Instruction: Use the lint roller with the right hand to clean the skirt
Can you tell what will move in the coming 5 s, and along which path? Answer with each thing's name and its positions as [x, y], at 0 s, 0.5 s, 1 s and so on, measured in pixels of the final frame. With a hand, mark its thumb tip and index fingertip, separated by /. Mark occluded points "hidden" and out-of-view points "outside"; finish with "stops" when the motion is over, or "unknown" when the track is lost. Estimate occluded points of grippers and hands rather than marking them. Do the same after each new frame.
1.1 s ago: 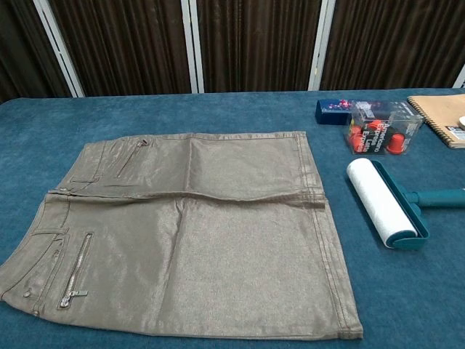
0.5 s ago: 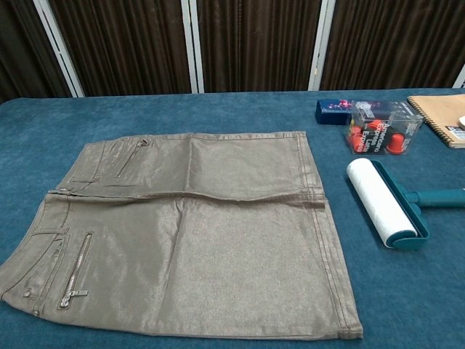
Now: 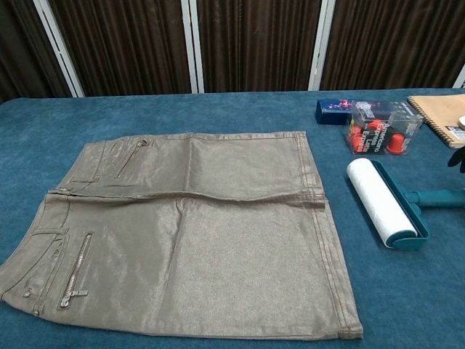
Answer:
teal and white lint roller: [396, 202] [396, 202] [393, 199] [382, 190] [336, 179] [253, 196] [238, 220] [306, 191] [298, 202] [248, 256] [273, 241]
right robot hand: [464, 204]/[448, 166] [453, 208]/[417, 175] [438, 207]/[410, 183] [423, 185]/[405, 170] [380, 158]/[360, 146] [296, 166]/[277, 156] [280, 186]/[261, 177] [344, 166]/[328, 156] [338, 172]/[321, 164] [290, 215]/[270, 208] [313, 197]/[292, 191]

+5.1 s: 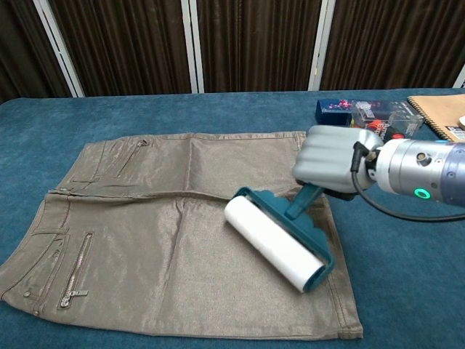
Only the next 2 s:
teal and white lint roller: [282, 233] [347, 188] [380, 182] [387, 182] [389, 187]
right robot hand: [321, 190]/[301, 184] [384, 156]/[365, 149] [428, 149]/[402, 141] [445, 122]/[404, 113] outside

